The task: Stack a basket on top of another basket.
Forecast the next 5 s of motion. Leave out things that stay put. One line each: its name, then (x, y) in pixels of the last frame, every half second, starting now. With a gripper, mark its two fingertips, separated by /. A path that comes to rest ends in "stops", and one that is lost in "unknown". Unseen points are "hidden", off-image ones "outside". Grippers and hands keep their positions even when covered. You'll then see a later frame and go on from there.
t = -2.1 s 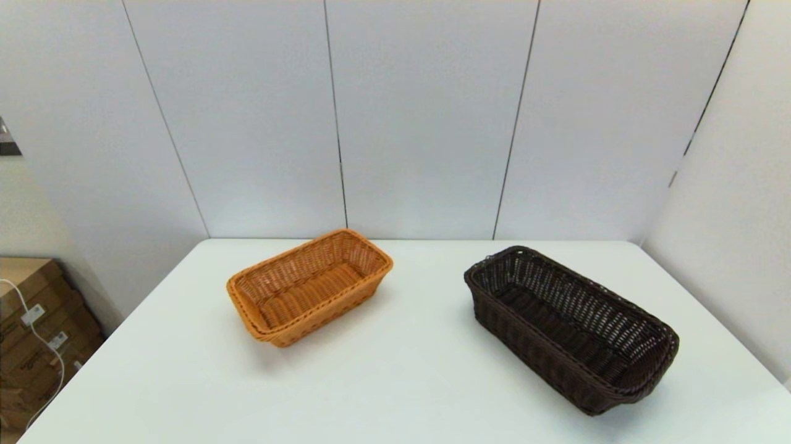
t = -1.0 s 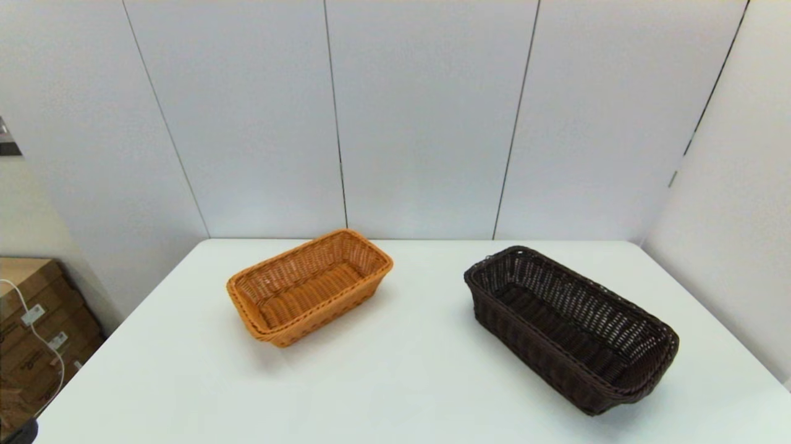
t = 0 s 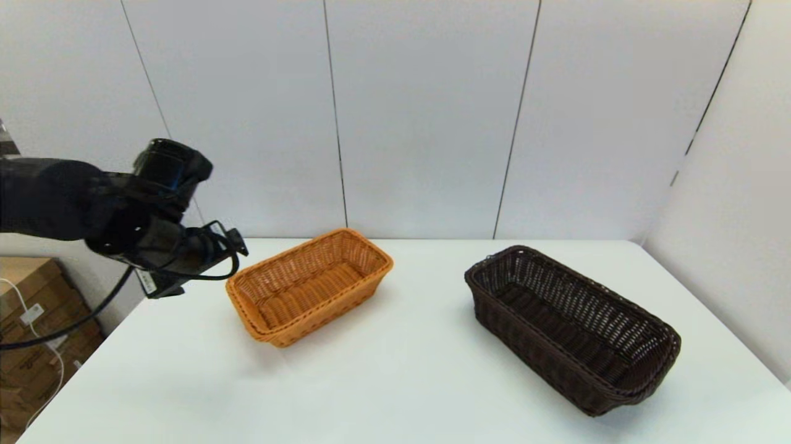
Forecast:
orange wicker basket: (310, 287) (310, 287) (310, 287) (310, 287) (311, 287) (320, 287) (338, 293) (346, 314) (364, 325) (397, 321) (405, 335)
robot's left gripper: (182, 286)/(241, 251) (240, 308)/(288, 273) (234, 327)/(281, 291) (233, 341)/(278, 306) (246, 339)/(271, 320) (257, 328)/(267, 320) (272, 298)/(277, 292) (267, 297)/(273, 292) (282, 338)/(289, 335) (320, 311)/(328, 309) (324, 330)/(331, 328)

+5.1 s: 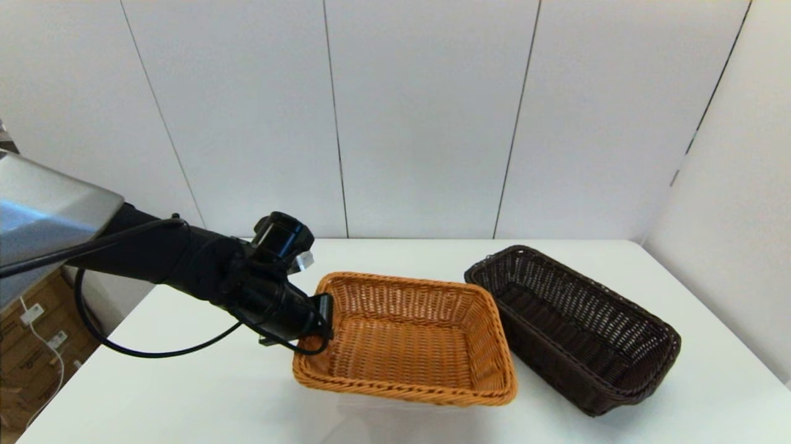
orange wicker basket: (405, 339) (405, 346) (405, 352) stops
robot's left gripper: (325, 335)/(331, 334) (325, 346)/(331, 344) (314, 347)/(343, 341) (303, 334)/(346, 324) (265, 297)/(315, 289) (179, 298)/(242, 287) (66, 354)/(144, 333) outside/(15, 439) outside outside outside

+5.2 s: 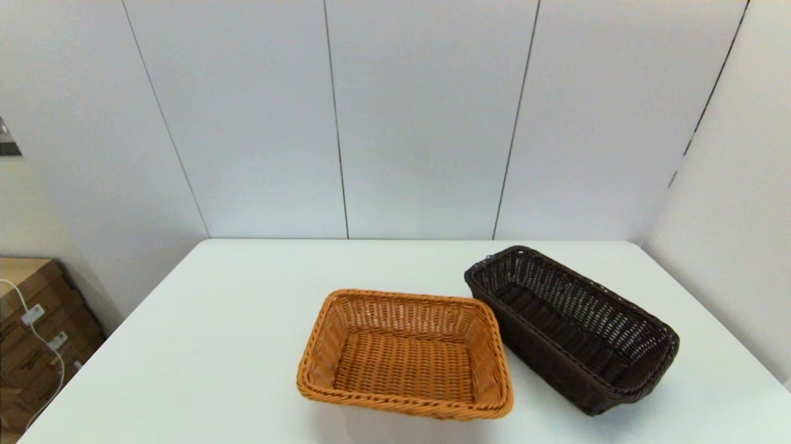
robot's right gripper: outside outside outside outside (724, 313)/outside (643, 331)/(728, 379) (609, 351)/(684, 400) (598, 354)/(663, 406) (592, 362)/(654, 414) (602, 369)/(634, 397) (615, 369)/(621, 376)

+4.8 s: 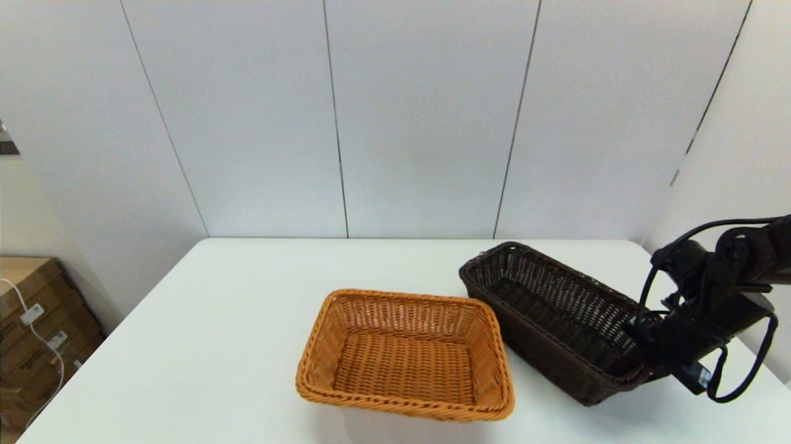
dark brown wicker basket: (564, 322) (575, 307) (585, 290) (582, 275) (538, 312) (488, 312) (449, 313) (413, 316) (406, 318) stops
robot's right gripper: (613, 374)/(620, 381) (619, 358)/(626, 366) (633, 344)/(639, 352) (642, 328)/(648, 336) (616, 352)/(625, 357) (567, 337)/(576, 341) (527, 339)/(536, 342) (495, 333)/(503, 336) (475, 328)/(483, 331) (478, 325)/(486, 328) (486, 336)/(493, 339)

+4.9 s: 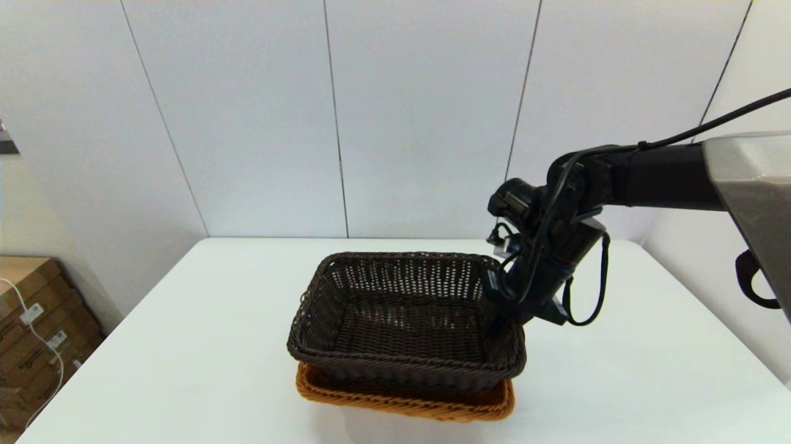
robot's right gripper: (485, 334)/(493, 337) (486, 339)/(494, 341) (482, 340)/(495, 344) (468, 332)/(510, 347) (477, 296)/(529, 318) (561, 283)/(621, 318) (789, 356)/outside outside outside outside outside

